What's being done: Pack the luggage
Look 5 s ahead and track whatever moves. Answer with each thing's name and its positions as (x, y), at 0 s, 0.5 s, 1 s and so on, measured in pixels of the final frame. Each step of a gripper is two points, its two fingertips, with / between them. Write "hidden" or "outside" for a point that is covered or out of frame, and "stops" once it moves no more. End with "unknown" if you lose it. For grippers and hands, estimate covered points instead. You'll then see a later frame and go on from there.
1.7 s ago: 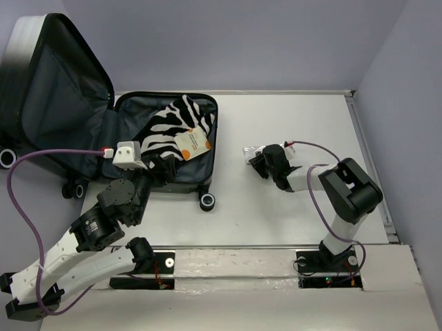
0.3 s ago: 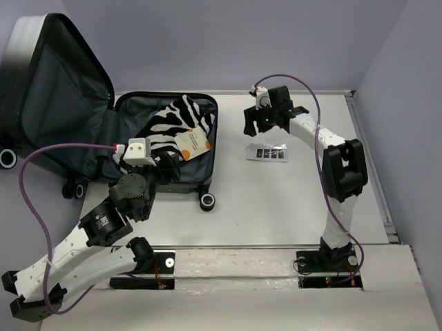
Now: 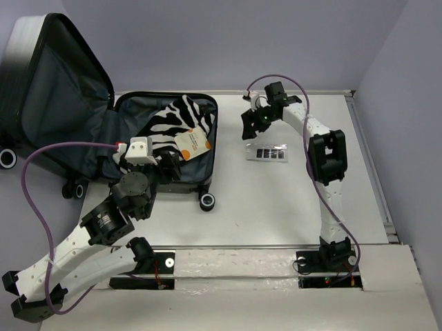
clear packet with black squares: (267, 152) (268, 154) (269, 155) (268, 156) (266, 154) (261, 150) (256, 139) (256, 138) (255, 138) (255, 139) (227, 134)
robot's right gripper: (242, 138)/(251, 131) (243, 149)/(250, 143) (248, 149)/(251, 147) (254, 148)/(254, 148) (258, 132)/(258, 132) (261, 127)/(261, 127) (242, 114)/(242, 114) (276, 128)/(288, 133) (271, 128)/(279, 135) (271, 132)/(271, 132) (270, 109)/(270, 109)

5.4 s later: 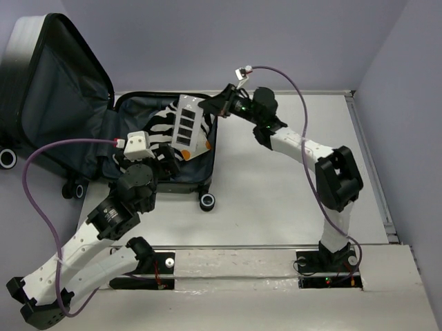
space-print suitcase: (102, 119) (102, 119) (102, 119) (101, 119) (102, 119) (108, 117) (137, 121) (155, 126) (164, 143) stops
clear packet with black squares: (188, 123) (158, 121) (148, 123) (148, 123) (148, 123) (148, 123) (150, 125) hidden hidden hidden hidden
robot's left gripper: (144, 152)/(172, 148) (87, 163)/(113, 144) (79, 153)/(104, 136) (55, 179)/(69, 163) (46, 168)/(55, 158) (59, 150)/(60, 149) (102, 146)/(103, 145) (173, 162)/(176, 162) (172, 153)/(200, 154) (113, 135)/(140, 121) (97, 146)/(117, 130)
robot's right gripper: (200, 101)/(200, 101) (170, 112)/(184, 115) (203, 120)/(219, 115) (211, 156)/(225, 151) (217, 152)/(230, 149) (215, 134)/(226, 134) (217, 136)/(217, 136) (217, 134)/(218, 134) (225, 135)/(229, 136) (239, 135)/(239, 135) (244, 142)/(258, 141)

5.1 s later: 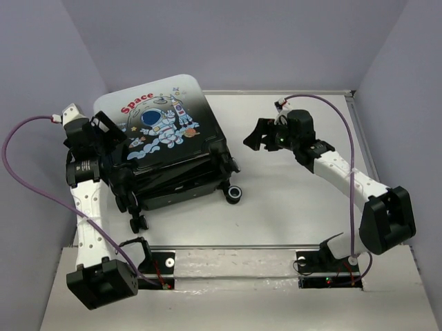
space-print suitcase: (164, 143) (187, 138) (218, 132) (228, 131) (227, 131) (225, 135) (225, 139) (227, 139) (227, 139) (226, 140) (218, 140)
robot's left gripper: (100, 146)/(120, 130) (116, 147)/(136, 133) (170, 146)/(191, 138) (147, 64)/(169, 52) (162, 82)/(178, 72) (166, 109)/(178, 96) (150, 153)/(164, 138) (154, 153)/(173, 142) (165, 90)/(187, 81) (164, 104)/(182, 95) (154, 126)/(169, 114)
robot's right gripper: (244, 141)/(259, 141) (248, 148)/(259, 149) (265, 151)/(266, 151) (277, 168)/(277, 168) (274, 167)/(274, 167) (277, 162)/(277, 162) (259, 113)/(263, 114) (232, 74)/(246, 76) (281, 137)/(281, 137) (285, 162)/(285, 162) (273, 144)/(273, 144)

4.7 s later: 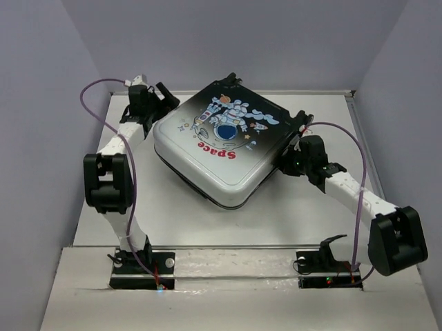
space-print suitcase: (225, 141) (213, 139) (212, 141) (212, 141) (211, 137) (211, 136) (209, 134) (210, 133) (209, 132) (207, 130) (208, 126)
robot's left gripper: (164, 113)/(180, 102) (153, 127)/(168, 115) (175, 115)/(195, 115) (223, 216)/(235, 220) (218, 189)/(233, 190) (203, 183)/(219, 182) (193, 178)/(209, 176) (189, 174)/(205, 172) (190, 174)/(206, 172) (209, 189)/(225, 192) (223, 179)/(239, 182)
robot's right gripper: (277, 166)/(277, 166) (269, 137)/(272, 137) (274, 163)/(274, 163) (265, 184)/(267, 184) (256, 182)/(261, 178) (257, 179)/(263, 175) (257, 182)/(263, 178) (254, 176)/(260, 170) (250, 170)/(253, 166) (248, 170)/(248, 170) (242, 184)/(242, 184)

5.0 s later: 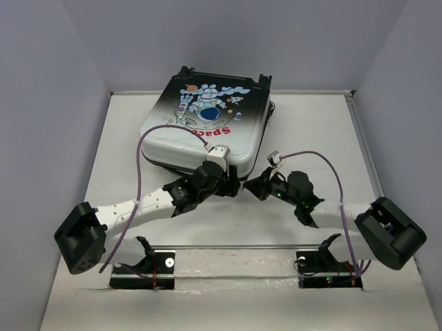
space-print suitcase: (208, 126) (208, 126) (208, 127) (210, 128) (224, 130) (231, 130) (231, 130) (232, 125) (228, 127) stops
robot's left gripper: (223, 179)/(239, 182) (222, 177)/(238, 180) (147, 121)/(169, 111) (139, 133)/(155, 120) (164, 140)/(181, 130) (170, 146)/(187, 138) (170, 148)/(188, 142) (184, 154)/(203, 151) (198, 166)/(219, 165) (188, 148)/(210, 147) (193, 180)/(211, 182)
robot's right gripper: (242, 184)/(242, 184) (227, 192)/(227, 192) (230, 194)/(230, 194) (229, 194)/(229, 194) (166, 219)/(166, 219) (218, 173)/(235, 165) (280, 110)/(299, 116) (265, 96)/(278, 99) (252, 78)/(263, 83) (278, 89)/(280, 87) (279, 177)/(283, 177)

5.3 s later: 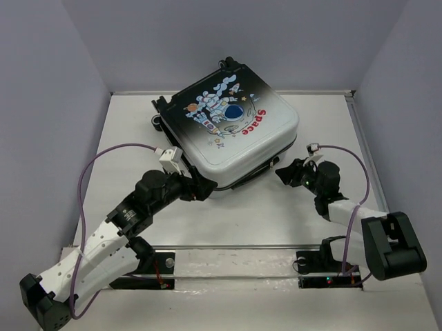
space-print suitcase: (228, 127) (228, 127) (228, 127) (229, 126) (231, 125) (232, 129) (232, 137) (232, 137) (226, 134) (216, 130) (216, 133)
robot's left gripper: (198, 181)/(216, 183) (200, 182)/(218, 184) (202, 181)/(221, 183) (208, 175)/(227, 176) (210, 173)/(231, 174) (159, 121)/(177, 110) (155, 122)/(167, 108) (168, 113)/(175, 99) (158, 120)/(164, 107) (152, 144)/(155, 138) (158, 158)/(163, 153)
robot's right gripper: (274, 170)/(280, 169) (268, 166)/(274, 164) (265, 162)/(266, 161) (233, 191)/(233, 191) (204, 195)/(204, 195) (215, 205)/(215, 205) (215, 215)/(215, 215) (215, 215)/(215, 215) (229, 210)/(229, 210) (236, 190)/(236, 190) (215, 192)/(215, 192)

